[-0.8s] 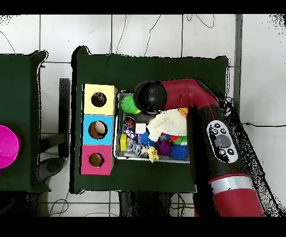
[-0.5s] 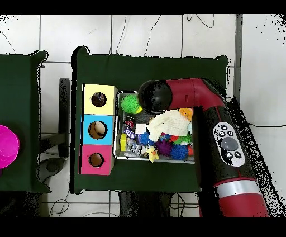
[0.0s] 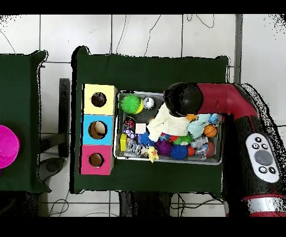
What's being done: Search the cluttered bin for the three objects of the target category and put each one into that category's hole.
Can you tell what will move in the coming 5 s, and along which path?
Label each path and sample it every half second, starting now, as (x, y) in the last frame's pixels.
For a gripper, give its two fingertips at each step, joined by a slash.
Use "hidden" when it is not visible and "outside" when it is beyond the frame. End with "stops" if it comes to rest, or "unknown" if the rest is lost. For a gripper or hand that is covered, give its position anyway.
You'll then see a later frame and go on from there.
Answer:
light blue cloth: (198, 125) (198, 124) (198, 122) (199, 120) (200, 120) (199, 120) (194, 120) (187, 121) (179, 123) (171, 123) (168, 123)
cream knitted cloth: (170, 119) (170, 119) (170, 119) (170, 119) (170, 119) (169, 118) (163, 117) (159, 114) (157, 112) (155, 111) (152, 110)
orange toy block: (184, 110) (184, 110) (184, 110) (184, 110) (184, 110) (183, 109) (180, 107) (181, 104) (185, 102) (186, 103) (186, 105)
small soccer ball: (149, 103) (149, 103) (149, 103) (149, 103) (149, 103) (148, 103) (144, 104) (142, 103) stops
multicolored spiky toy: (172, 138) (172, 138) (172, 138) (171, 138) (171, 138) (170, 137) (166, 136) (161, 134) (153, 132) (144, 130) (142, 129)
gripper: (165, 94)/(175, 93) (196, 102)/(205, 102) (206, 115)/(216, 115) (196, 126)/(205, 126) (191, 134)/(199, 133) (190, 132)/(197, 132) (185, 129)/(193, 129) (171, 127)/(178, 127) (163, 125)/(171, 125) (152, 121)/(159, 122) (149, 121)/(154, 121)

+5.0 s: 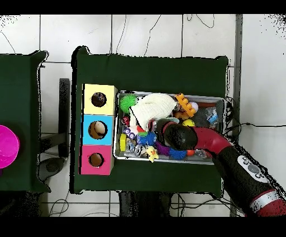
light blue cloth: (168, 123) (166, 121) (164, 117) (173, 115) (184, 112) (196, 108) (200, 108) (203, 107) (208, 108) stops
gripper: (151, 121)/(151, 121) (152, 120)/(152, 120) (162, 119)/(162, 119) (171, 119)/(171, 119) (183, 115)/(183, 115) (197, 112)/(197, 112) (203, 113)/(203, 113) (198, 115)/(208, 113) (184, 112)/(194, 111) (163, 102)/(173, 100) (156, 89)/(166, 88)

